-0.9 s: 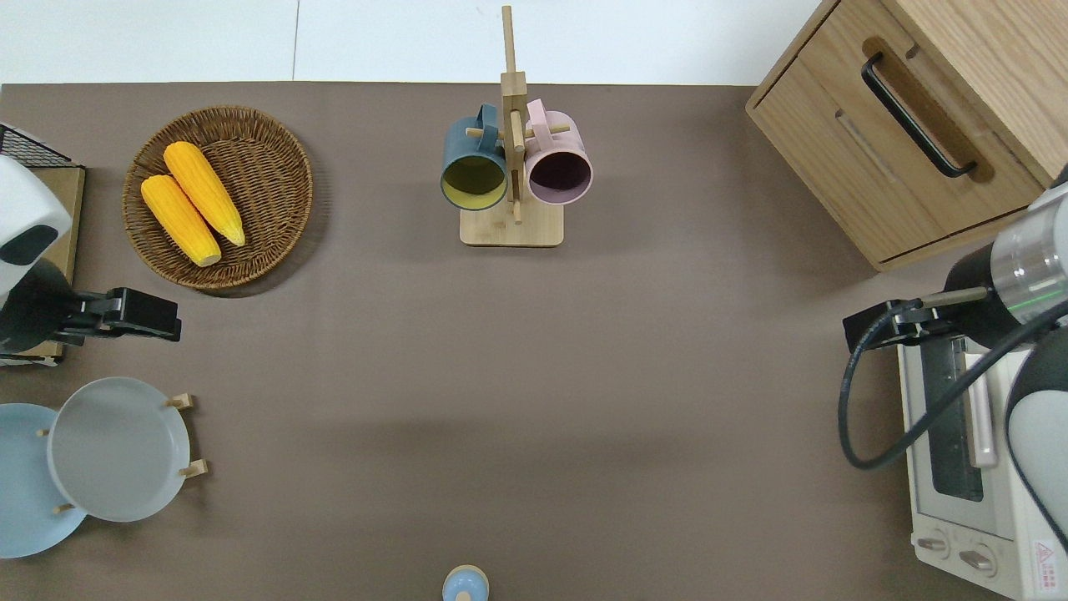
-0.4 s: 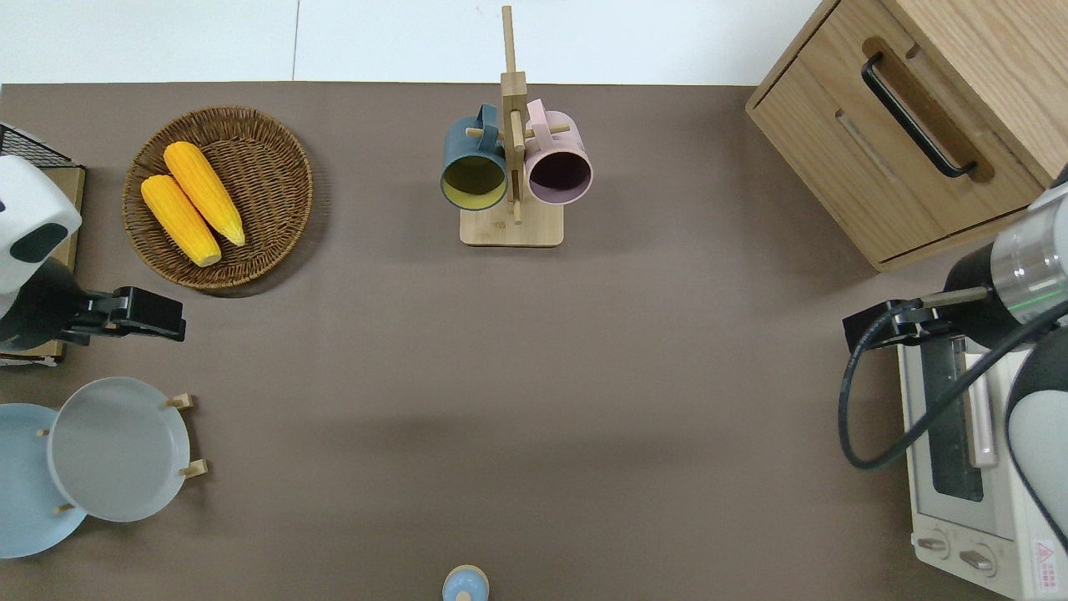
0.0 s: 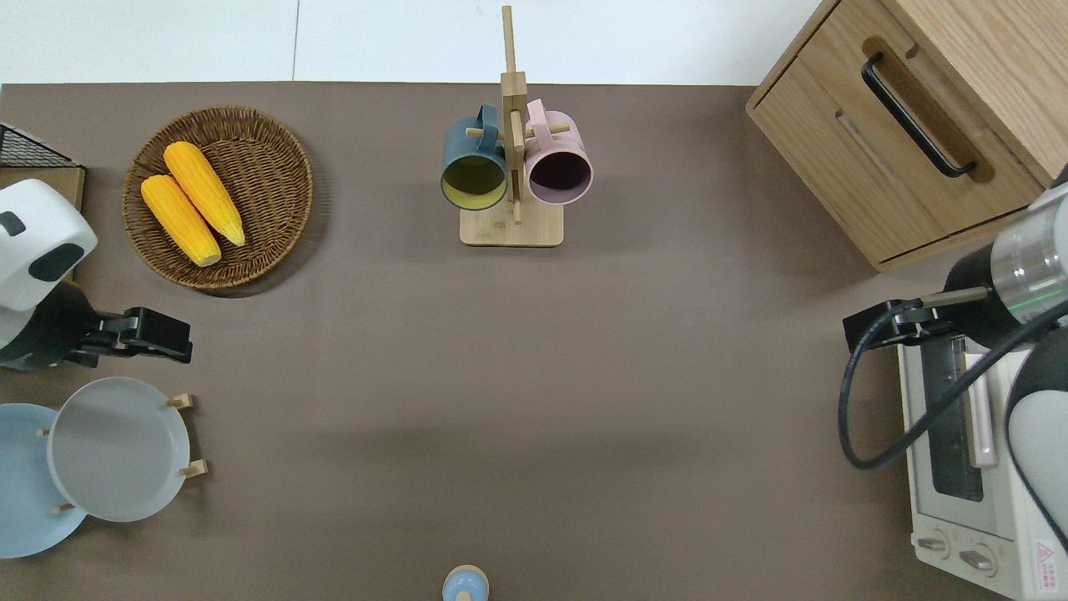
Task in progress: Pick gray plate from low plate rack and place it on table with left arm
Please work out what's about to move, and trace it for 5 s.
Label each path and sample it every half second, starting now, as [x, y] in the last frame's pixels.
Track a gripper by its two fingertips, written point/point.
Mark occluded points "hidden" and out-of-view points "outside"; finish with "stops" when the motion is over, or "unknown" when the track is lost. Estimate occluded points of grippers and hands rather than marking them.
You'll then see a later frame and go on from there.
gray plate: [118, 449] [118, 449] [118, 449] [118, 449] [118, 449] [118, 449] [118, 449] [112, 447] [95, 449] [147, 438] [281, 414]
left gripper: [189, 344]/[187, 359] [197, 377]/[196, 392] [179, 395]/[177, 408] [107, 407]/[107, 422] [88, 423]/[88, 437] [108, 436]/[108, 448] [103, 437]/[101, 449] [98, 436]/[96, 447] [63, 433]/[62, 447] [107, 425]/[105, 439] [239, 409]/[238, 421]

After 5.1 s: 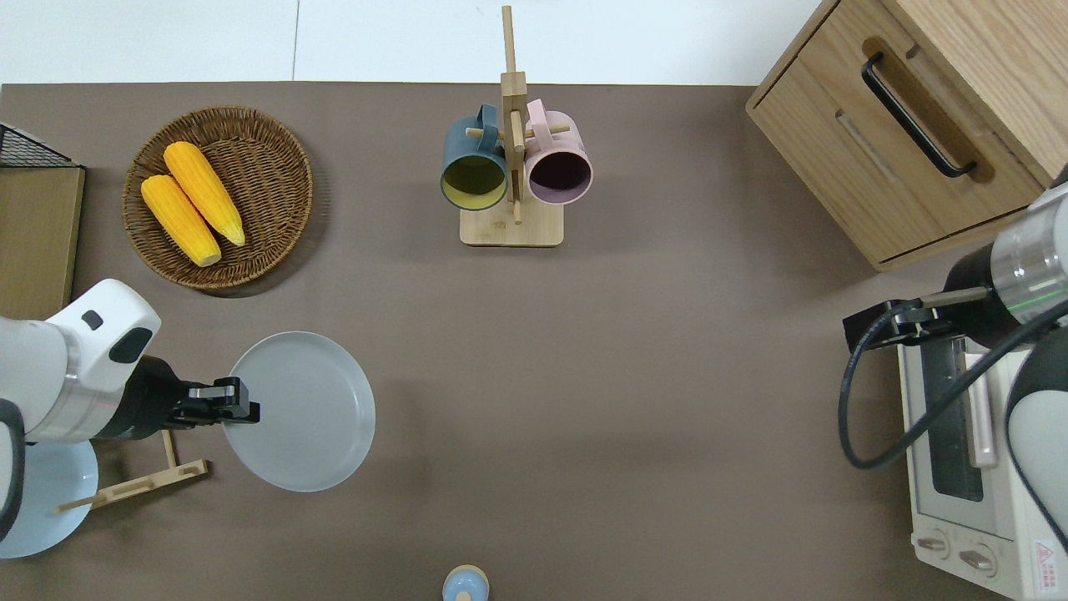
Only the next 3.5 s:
gray plate: [299, 411] [323, 420] [345, 428] [352, 432] [367, 431] stops
left gripper: [257, 407]/[255, 419] [284, 415]/[282, 425] [308, 421]/[306, 431] [314, 424]/[311, 434] [309, 418]/[306, 428] [251, 386]/[249, 398] [194, 354]/[192, 367] [151, 343]/[150, 356]

